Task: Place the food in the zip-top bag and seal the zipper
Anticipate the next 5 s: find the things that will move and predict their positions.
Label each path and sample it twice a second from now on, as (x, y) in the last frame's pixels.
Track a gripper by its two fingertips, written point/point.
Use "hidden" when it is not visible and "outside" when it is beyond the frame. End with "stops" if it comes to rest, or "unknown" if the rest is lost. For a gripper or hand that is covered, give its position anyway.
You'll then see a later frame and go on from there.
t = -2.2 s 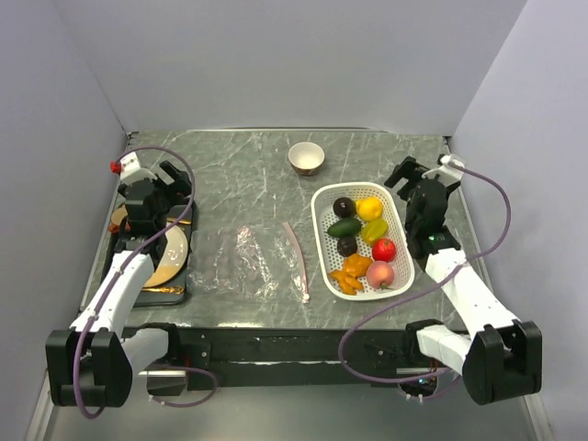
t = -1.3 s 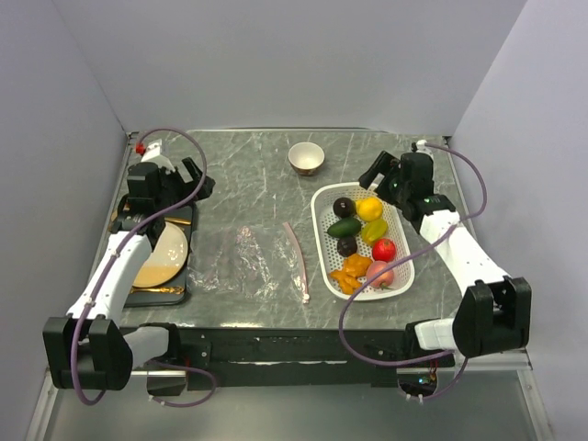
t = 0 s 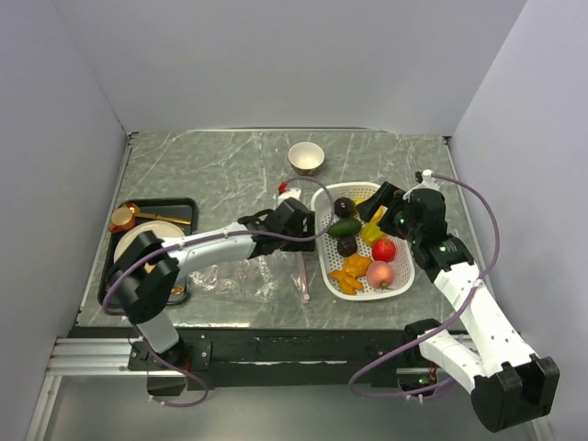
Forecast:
clear zip-top bag: (246, 263) (248, 263) (249, 264) (255, 251) (256, 242) (255, 240) (263, 237) (259, 237) (252, 237) stops
robot's left gripper: (289, 243)/(313, 243) (292, 252)/(314, 252) (300, 258)/(301, 258) (297, 240)/(297, 240) (293, 235)/(295, 235) (297, 233)/(299, 233) (283, 225)/(286, 225) (275, 224)/(294, 223) (290, 245)/(309, 247) (289, 240)/(303, 241) (286, 235)/(294, 235)
robot's right gripper: (358, 206)/(382, 218) (360, 205)/(384, 217) (362, 204)/(386, 216) (349, 207)/(371, 216) (314, 220)/(330, 225) (303, 228)/(310, 231) (310, 226)/(310, 226) (303, 225)/(303, 225) (298, 221)/(298, 221) stops

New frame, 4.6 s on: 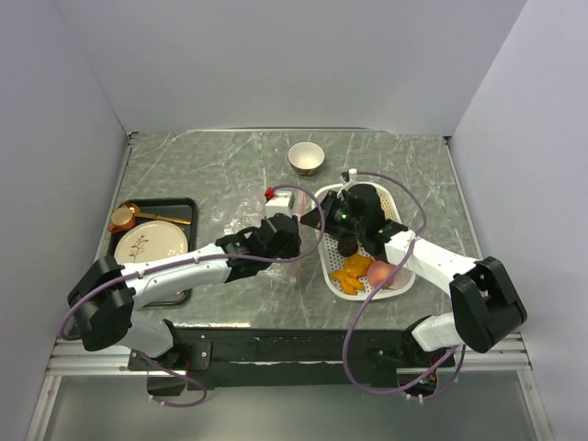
robot's left gripper: (290, 239)/(299, 240) (284, 233)/(293, 233) (282, 233)/(288, 233) (281, 231)/(290, 231) (283, 230)/(283, 230) (274, 223)/(274, 223) (279, 230)/(279, 230) (285, 230)/(285, 230) stops
robot's right gripper: (300, 219)/(300, 219) (302, 219)/(302, 219) (302, 220)/(302, 220) (298, 220)/(298, 220) (298, 221)/(298, 221) (301, 223)/(301, 223) (307, 208)/(321, 211) (369, 220)/(391, 236) (364, 234)/(383, 245) (366, 256)/(394, 270) (364, 270)/(389, 281)

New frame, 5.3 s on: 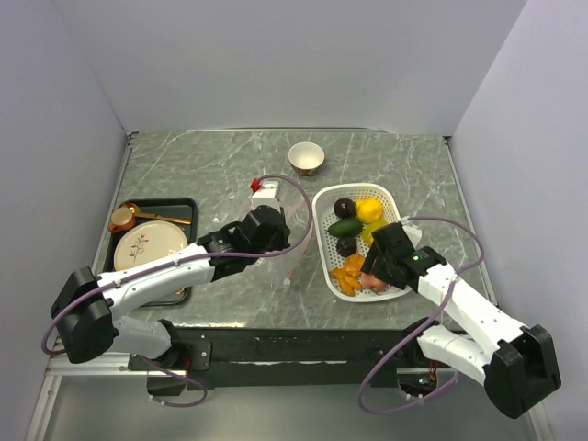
pink peach: (375, 277) (366, 256) (341, 242) (326, 237) (315, 237) (309, 238) (309, 237) hidden hidden hidden (262, 236)
robot's left gripper: (289, 230)/(289, 230) (286, 232)/(286, 232) (289, 233)/(289, 233) (293, 236)/(293, 236) (294, 237)/(294, 237) (295, 237)/(295, 237) (296, 236)/(296, 236) (294, 233)/(294, 233) (291, 232)/(291, 232) (290, 232)/(290, 232) (285, 212)/(285, 212)
robot's right gripper: (367, 269)/(389, 279) (359, 242)/(380, 252) (333, 234)/(351, 241) (314, 231)/(331, 237) (305, 228)/(321, 234) (299, 232)/(317, 237) (298, 228)/(317, 234) (300, 220)/(322, 228) (310, 234)/(325, 239) (307, 245)/(309, 246) (299, 211)/(301, 211)

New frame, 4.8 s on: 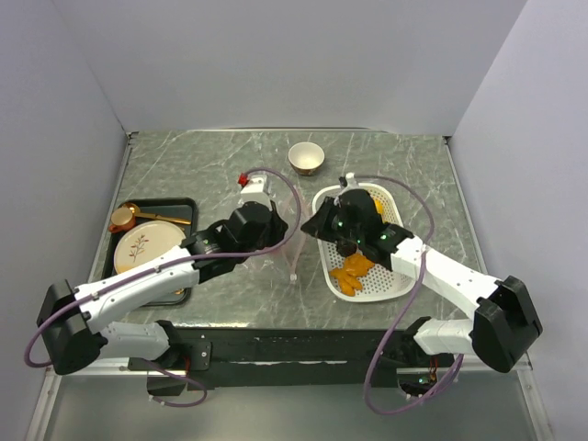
pink peach: hidden (259, 238) (246, 245) (233, 254) (232, 252) stops
dark round passion fruit: (346, 246) (346, 246) (346, 246) (346, 246) (346, 246) (346, 246) (346, 246) (345, 246) (342, 241) (336, 222) (317, 212)
robot's left gripper: (286, 225)/(286, 225) (284, 219)/(284, 219) (277, 208)/(277, 208) (269, 222)/(269, 222) (268, 211)/(268, 211) (282, 214)/(282, 214) stops
robot's right gripper: (302, 227)/(304, 228) (297, 217)/(299, 217) (300, 218)/(302, 218) (303, 228)/(306, 228) (303, 217)/(326, 221) (334, 228)/(361, 239) (333, 233)/(357, 242) (335, 238)/(357, 245) (336, 240)/(351, 245) (333, 215)/(347, 221) (312, 201)/(324, 205)

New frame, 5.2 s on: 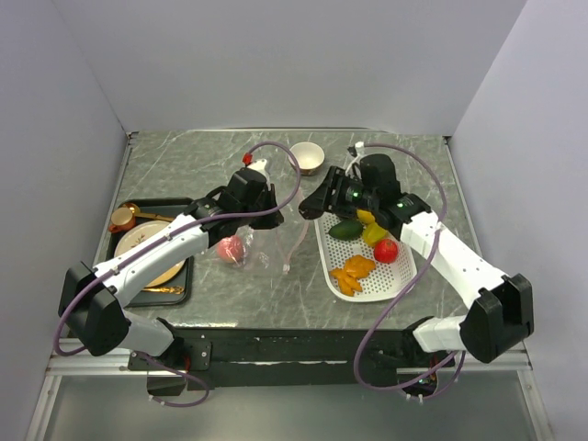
dark round passion fruit: (310, 209) (294, 223) (271, 233) (240, 232) stops
green avocado: (345, 230) (345, 230) (345, 230) (345, 230) (345, 230) (345, 230) (345, 230) (346, 231) (346, 233) (345, 231) (345, 215)
robot's right gripper: (304, 203)/(317, 206) (290, 215)/(303, 217) (285, 211)/(307, 214) (324, 196)/(353, 205) (341, 221)/(368, 235) (336, 219)/(360, 237) (339, 220)/(362, 237) (344, 220)/(363, 235) (341, 225)/(358, 237) (340, 223)/(357, 235) (344, 202)/(362, 213)

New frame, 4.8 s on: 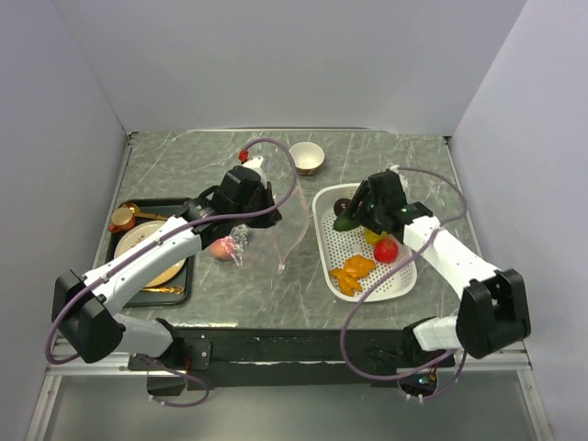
green avocado: (348, 220) (342, 209) (314, 208) (299, 215) (275, 222) (248, 229) (242, 231) stops
robot's right gripper: (344, 212)/(362, 223) (339, 200)/(357, 209) (308, 200)/(327, 203) (290, 211)/(310, 212) (285, 210)/(313, 211) (321, 194)/(352, 203) (348, 248)/(374, 265) (347, 260)/(370, 275) (352, 257)/(356, 259) (348, 252)/(361, 259) (344, 256)/(357, 263)

